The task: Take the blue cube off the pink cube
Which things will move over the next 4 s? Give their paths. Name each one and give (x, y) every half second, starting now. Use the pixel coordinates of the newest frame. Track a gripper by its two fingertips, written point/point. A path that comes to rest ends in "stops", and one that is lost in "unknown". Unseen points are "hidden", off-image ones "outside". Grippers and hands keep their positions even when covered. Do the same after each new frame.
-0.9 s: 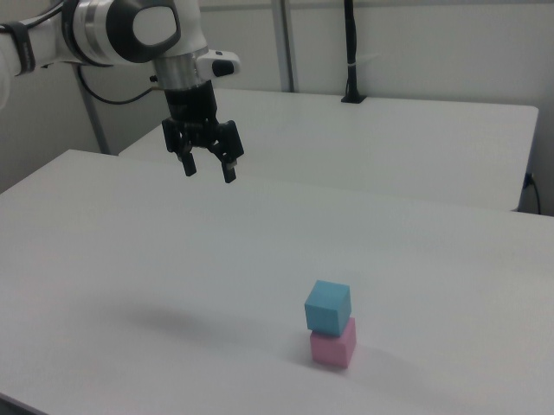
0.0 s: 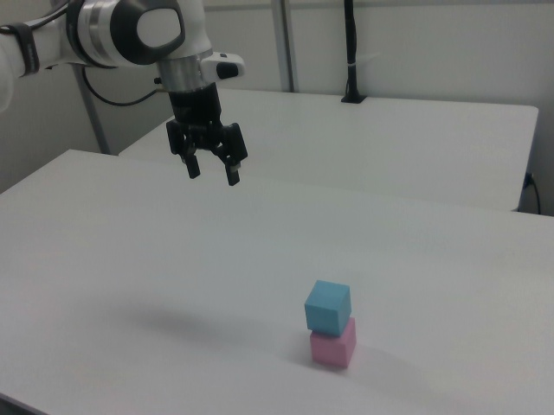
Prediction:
blue cube: (328, 308) (328, 308) (328, 308) (328, 308) (319, 298) (308, 287) (294, 275) (230, 242) (205, 259)
gripper: (232, 183)/(196, 177) (262, 197)/(222, 191) (312, 240)/(267, 232) (338, 285)/(293, 277) (346, 299)/(300, 291) (344, 305)/(301, 297) (310, 281)/(283, 278) (240, 247)/(220, 244) (213, 256)/(186, 252)

